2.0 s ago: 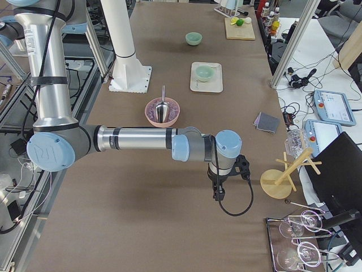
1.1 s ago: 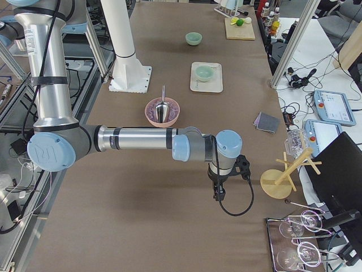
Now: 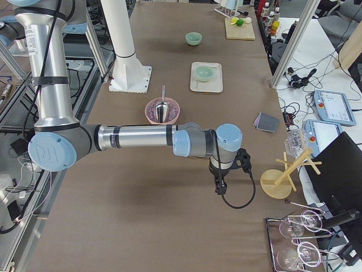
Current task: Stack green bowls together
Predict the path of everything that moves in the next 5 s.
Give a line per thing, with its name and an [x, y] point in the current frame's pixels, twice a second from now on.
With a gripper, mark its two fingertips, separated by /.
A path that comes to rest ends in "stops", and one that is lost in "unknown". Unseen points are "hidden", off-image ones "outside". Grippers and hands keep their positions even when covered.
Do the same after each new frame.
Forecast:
green bowl: hidden hidden [201, 146] [201, 146] [201, 146] [201, 146] [201, 146] [201, 146] [203, 143] [210, 126] [216, 108]
robot's left gripper: outside outside [204, 0]/[205, 5] [204, 6]/[204, 11] [204, 10]/[204, 15] [203, 13]/[203, 18] [202, 15]/[202, 20] [201, 17]/[202, 22] [198, 23]/[198, 28] [196, 27]/[195, 32] [195, 28]/[195, 33]
robot's right gripper: [213, 171]/[218, 191] [215, 157]/[218, 175] [215, 145]/[218, 161] [210, 144]/[212, 158] [207, 148]/[209, 161] [206, 149]/[208, 162] [205, 152]/[206, 160] [205, 155]/[205, 157] [206, 152]/[206, 153] [215, 135]/[215, 136] [218, 116]/[218, 116]

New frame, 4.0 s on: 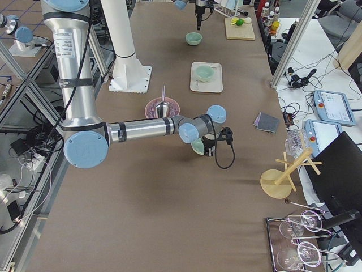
green bowl: [203, 144] [210, 127] [217, 109] [215, 96] [213, 88] [211, 81] [209, 74] [208, 71] [206, 70] stops
robot's left gripper: [198, 23]/[198, 28] [196, 27]/[195, 31] [195, 28]/[195, 33] [194, 30]/[194, 33] [194, 32]/[194, 33] [195, 35]/[195, 36] [196, 36]/[196, 36] [197, 34]/[197, 34] stops
robot's right gripper: [205, 153]/[206, 154] [214, 136]/[214, 137] [218, 117]/[218, 117] [215, 102]/[215, 103] [213, 96]/[213, 97] [212, 90]/[212, 91] [208, 81]/[208, 81] [206, 74]/[206, 74] stops

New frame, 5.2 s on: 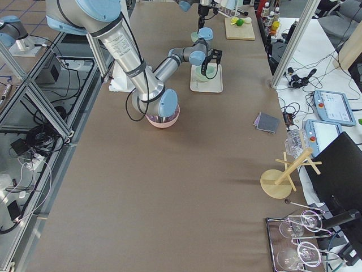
green bowl: [200, 38] [202, 45] [204, 52] [206, 59] [205, 62] [205, 64] [205, 66] stops
robot's left gripper: [199, 32]/[199, 32] [204, 35]/[204, 35] [205, 46]/[205, 46] [204, 53]/[204, 53] [202, 56]/[202, 56] [203, 58]/[203, 59] [204, 60]/[204, 60] [203, 58]/[205, 60] [203, 41]/[205, 44] [202, 21]/[202, 25] [200, 3]/[197, 9]
robot's right gripper: [205, 70]/[204, 75] [213, 66]/[210, 77] [221, 80]/[219, 92] [223, 88]/[221, 101] [224, 90]/[222, 103] [224, 98]/[224, 112] [224, 107]/[224, 121] [224, 107]/[224, 122] [224, 113]/[225, 128] [221, 132]/[223, 149] [214, 151]/[218, 168]

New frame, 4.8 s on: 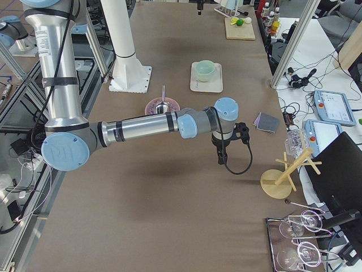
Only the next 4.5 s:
robot's left gripper: [202, 8]/[200, 13] outside/[194, 4] outside outside stops
robot's right gripper: [217, 145]/[220, 162] [210, 157]/[215, 175] [210, 159]/[215, 177] [211, 158]/[216, 176] [211, 158]/[216, 176] [210, 158]/[215, 176] stops

